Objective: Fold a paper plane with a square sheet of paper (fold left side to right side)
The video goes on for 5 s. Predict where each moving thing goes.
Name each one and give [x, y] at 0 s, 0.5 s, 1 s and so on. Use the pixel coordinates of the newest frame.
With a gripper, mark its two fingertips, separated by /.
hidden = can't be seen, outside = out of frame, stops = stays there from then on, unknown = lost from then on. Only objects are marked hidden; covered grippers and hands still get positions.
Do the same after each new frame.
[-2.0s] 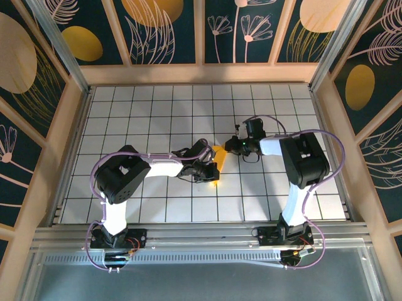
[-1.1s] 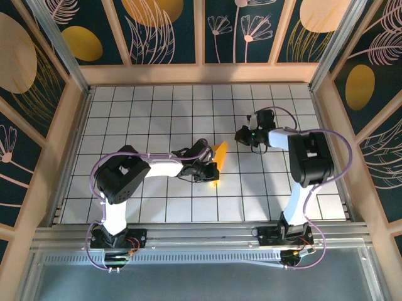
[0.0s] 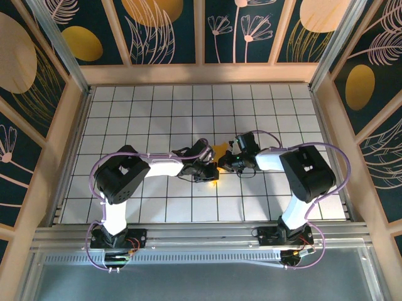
robot's left gripper: [216, 178]/[216, 178] [216, 175]/[217, 175] [216, 180]/[217, 180] [218, 181]/[218, 181] [218, 183]/[218, 183] [217, 184]/[217, 183] [218, 184]/[218, 184] [217, 185]/[217, 184] [217, 185]/[217, 185] [217, 186]/[217, 186] [213, 193]/[214, 193]

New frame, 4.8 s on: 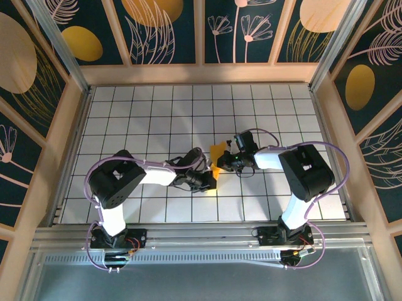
robot's left gripper: [216, 189]/[216, 189] [217, 186]/[217, 186] [218, 181]/[218, 181] [218, 182]/[218, 182] [218, 182]/[218, 182] [218, 182]/[218, 182] [218, 182]/[218, 182] [221, 176]/[221, 176] [220, 175]/[220, 175] [220, 176]/[220, 176] [219, 178]/[219, 178]
robot's right gripper: [217, 167]/[217, 167] [217, 167]/[217, 167] [217, 167]/[217, 167] [217, 166]/[217, 166] [220, 167]/[220, 167] [218, 159]/[218, 159] stops

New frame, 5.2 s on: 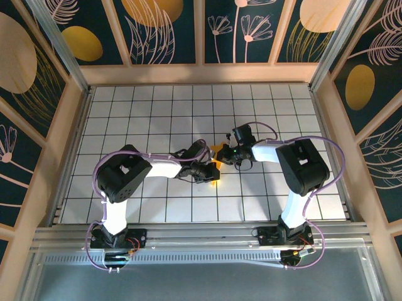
orange paper plane: [217, 161] [217, 161] [217, 161] [217, 161] [217, 160] [218, 160] [218, 160] [218, 160] [219, 158] [208, 145] [195, 157]
robot's left gripper: [219, 179]/[219, 179] [219, 182]/[219, 182] [218, 184]/[218, 184] [218, 186]/[218, 186] [217, 190]/[217, 190] [201, 162]/[202, 161] [180, 148]/[187, 145] [177, 151]/[184, 148] [173, 150]/[182, 146] [155, 144]/[165, 136] [158, 153]/[167, 145]
robot's right gripper: [218, 160]/[218, 160] [218, 160]/[218, 160] [218, 160]/[218, 160] [218, 160]/[218, 160] [217, 160]/[217, 160] [219, 144]/[226, 145] [212, 156]/[224, 156] [216, 160]/[223, 159] [222, 157]/[222, 157] [212, 144]/[212, 144] [198, 157]/[198, 157]

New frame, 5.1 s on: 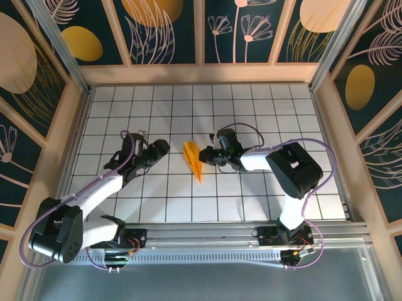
orange paper plane: [193, 159] [203, 159] [203, 158] [203, 158] [203, 158] [204, 158] [206, 157] [206, 147] [207, 138] [207, 130] [206, 130]
robot's left gripper: [159, 154]/[168, 146] [161, 156]/[170, 148] [162, 156]/[171, 148] [161, 156]/[170, 148] [157, 154]/[168, 145] [156, 154]/[167, 145] [156, 155]/[167, 146] [156, 155]/[167, 146] [152, 151]/[164, 142] [144, 146]/[159, 139] [142, 148]/[158, 142]
robot's right gripper: [199, 158]/[199, 158] [207, 158]/[207, 158] [207, 158]/[209, 158] [210, 155]/[216, 155] [201, 160]/[210, 159] [202, 164]/[209, 163] [205, 165]/[208, 164] [205, 168]/[208, 167] [208, 161]/[208, 161] [208, 136]/[208, 136] [207, 137]/[207, 137]

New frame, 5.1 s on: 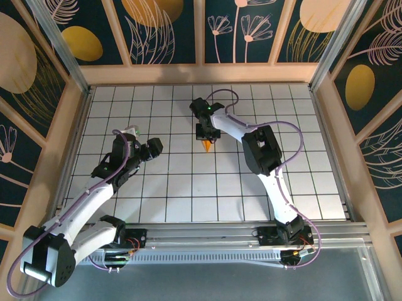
robot's left gripper: [142, 148]/[158, 142] [142, 148]/[158, 142] [136, 148]/[153, 142] [135, 146]/[153, 140] [136, 146]/[153, 140] [136, 146]/[155, 140] [136, 144]/[156, 135] [126, 140]/[144, 129] [108, 140]/[128, 127] [92, 154]/[114, 142] [96, 149]/[119, 140]
robot's right gripper: [207, 139]/[207, 139] [206, 139]/[210, 139] [205, 139]/[212, 139] [206, 140]/[213, 140] [205, 138]/[213, 138] [204, 138]/[213, 138] [203, 131]/[213, 130] [214, 128]/[233, 129] [256, 131]/[278, 135] [272, 142]/[292, 147] [269, 139]/[290, 141]

